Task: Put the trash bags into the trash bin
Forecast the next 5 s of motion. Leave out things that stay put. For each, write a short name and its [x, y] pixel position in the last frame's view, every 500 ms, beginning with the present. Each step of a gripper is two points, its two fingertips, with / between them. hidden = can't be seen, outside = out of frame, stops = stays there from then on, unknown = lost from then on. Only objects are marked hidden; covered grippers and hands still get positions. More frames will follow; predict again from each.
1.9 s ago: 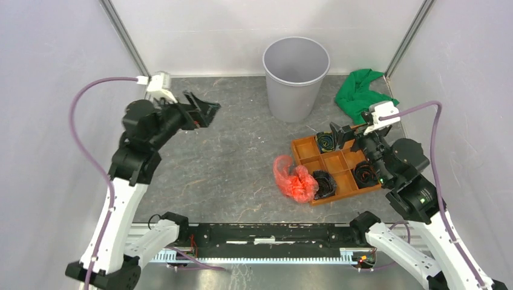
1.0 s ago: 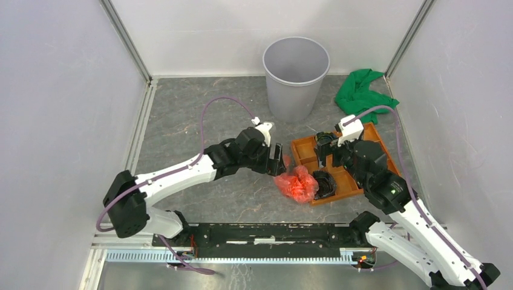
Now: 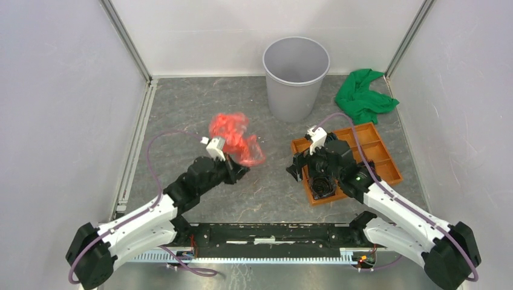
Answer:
red plastic trash bag: [236, 139] [252, 167] [256, 157] [261, 146] [264, 134] [261, 154] [254, 150] [254, 151] [258, 151] [259, 149] [259, 146]
robot's left gripper: [249, 167]/[249, 167] [248, 148]/[248, 148] [259, 166]/[259, 166] [260, 164]/[260, 164] [224, 114]/[232, 115] [221, 141]/[222, 141] [199, 112]/[199, 112] [210, 151]/[229, 150] [237, 177]/[249, 177] [248, 170]/[258, 168] [255, 155]/[264, 155]
robot's right gripper: [286, 169]/[303, 157] [273, 175]/[285, 158] [274, 161]/[284, 139] [268, 168]/[268, 166] [272, 109]/[272, 109] [272, 134]/[272, 134] [278, 107]/[278, 107] [281, 139]/[281, 139] [279, 134]/[279, 134] stops

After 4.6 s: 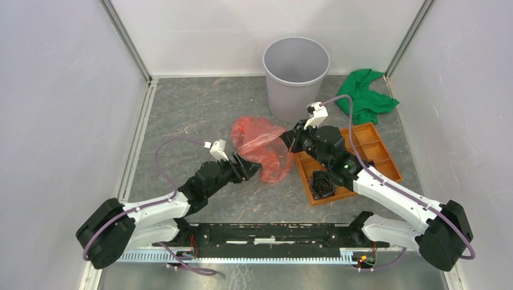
red plastic trash bag: [261, 147] [257, 145] [254, 143] [221, 78] [233, 121] [223, 84] [233, 134] [234, 121] [243, 138] [244, 150] [241, 162]
robot's left gripper: [250, 166]/[260, 164] [255, 154]/[263, 154] [227, 134]/[227, 134] [205, 92]/[205, 92] [220, 124]/[220, 124] [217, 144]/[217, 144] [203, 112]/[203, 112] [220, 174]/[220, 174] [211, 148]/[211, 148] [214, 160]/[214, 160] [208, 126]/[208, 126]
robot's right gripper: [280, 133]/[280, 133] [282, 133]/[282, 133] [280, 133]/[280, 133] [271, 94]/[271, 94] [257, 127]/[257, 127] [263, 135]/[263, 135] [271, 103]/[271, 103] [280, 179]/[280, 179] [275, 142]/[275, 142] [277, 151]/[277, 151] [272, 124]/[273, 124]

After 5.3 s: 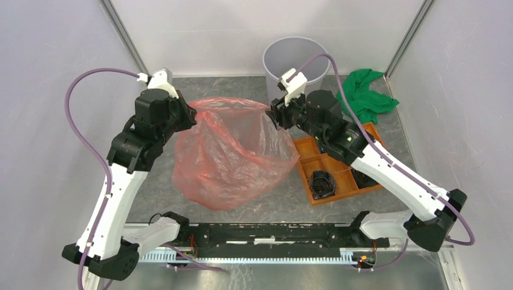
red plastic trash bag: [231, 152] [218, 155] [211, 147] [213, 139] [207, 127] [193, 122] [179, 121] [168, 120] [189, 109] [208, 100] [220, 96]
grey trash bin: [295, 79] [295, 79] [291, 77] [290, 76] [277, 76] [268, 88] [265, 108] [262, 127] [260, 122] stops
robot's left gripper: [195, 111]/[195, 111] [192, 115]/[192, 115] [198, 111]/[198, 111] [199, 111]/[199, 111] [178, 97]/[178, 97] [150, 91]/[150, 91] [136, 72]/[136, 72] [134, 63]/[134, 63] [156, 46]/[156, 46] [171, 41]/[171, 41] [171, 45]/[171, 45]
robot's right gripper: [267, 110]/[279, 101] [295, 77]/[320, 70] [312, 69]/[323, 74] [309, 75]/[314, 79] [298, 82]/[301, 84] [289, 94]/[290, 95] [283, 111]/[283, 112] [277, 113]/[277, 113] [285, 127]/[285, 127] [288, 134]/[290, 135] [284, 131]/[291, 132]

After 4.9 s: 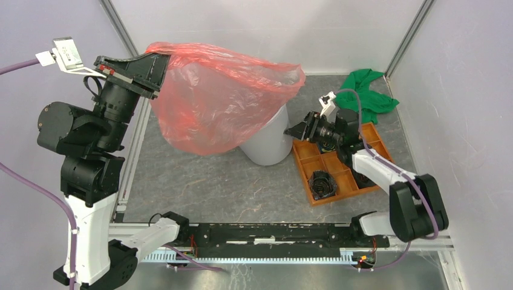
red plastic trash bag: [221, 95] [213, 102] [206, 109] [209, 113] [223, 110] [239, 97] [247, 95] [254, 92] [260, 94] [266, 97] [266, 104]
grey trash bin: [259, 119] [258, 118] [258, 117] [258, 117] hidden hidden hidden [253, 118] [253, 118] [252, 118] [247, 123]
robot's left gripper: [171, 44]/[171, 44] [170, 45]/[170, 45] [188, 59]/[188, 59] [197, 70]/[197, 70] [199, 62]/[199, 62] [172, 48]/[194, 51] [199, 72]/[217, 69] [227, 97]/[243, 92] [220, 99]/[237, 96] [252, 105]/[260, 101] [232, 104]/[242, 102]
robot's right gripper: [285, 132]/[292, 132] [283, 131]/[292, 131] [298, 88]/[315, 71] [252, 109]/[254, 76] [234, 91]/[234, 90] [281, 41]/[281, 41] [279, 42]/[279, 42] [244, 64]/[244, 64] [263, 69]/[263, 69] [263, 64]/[263, 64] [263, 73]/[275, 70]

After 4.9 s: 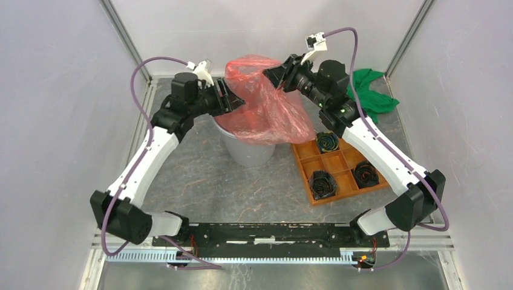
red plastic trash bag: [265, 103] [267, 109] [266, 112] [263, 108] [261, 105] [253, 104] [245, 103] [240, 103] [236, 102] [232, 101] [230, 101]
robot's left gripper: [234, 105]/[244, 102] [238, 111]/[250, 109] [249, 113]/[262, 113] [260, 105]/[272, 100] [266, 94]/[266, 94] [217, 91]/[217, 91] [199, 92]/[199, 92] [197, 92]/[197, 92] [208, 94]/[208, 94] [202, 95]/[202, 95] [204, 99]/[204, 99]
robot's right gripper: [264, 71]/[271, 70] [273, 89]/[294, 76] [283, 85]/[283, 85] [270, 70]/[270, 70] [268, 65]/[268, 65] [256, 61]/[266, 59] [295, 89]/[319, 76] [277, 106]/[288, 98] [246, 110]/[254, 104] [263, 93]/[276, 84] [234, 120]/[236, 117]

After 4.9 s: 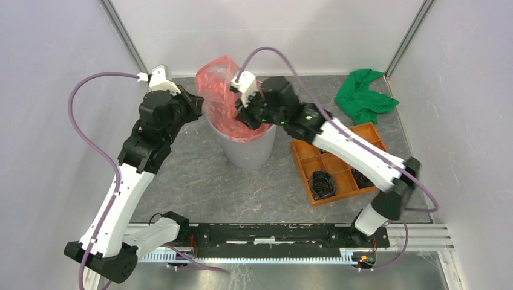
red plastic trash bag: [230, 100] [233, 104] [236, 107] [237, 107] [237, 107] [240, 107] [242, 107] [241, 112] [248, 122] stops
robot's left gripper: [202, 98]/[202, 98] [214, 112]/[214, 112] [215, 110]/[215, 110] [214, 110]/[214, 110] [212, 108]/[212, 108] [199, 110]/[199, 110] [195, 128]/[195, 128] [185, 137]/[185, 137] [196, 143]/[196, 143] [203, 133]/[203, 133] [205, 135]/[205, 135]
robot's right gripper: [237, 116]/[239, 113] [245, 124]/[248, 121] [256, 99]/[280, 83] [239, 109]/[262, 100] [247, 106]/[248, 106] [276, 87]/[276, 87] [301, 101]/[301, 101] [303, 118]/[303, 118] [301, 127]/[301, 127] [294, 124]/[307, 116] [263, 115]/[277, 96]

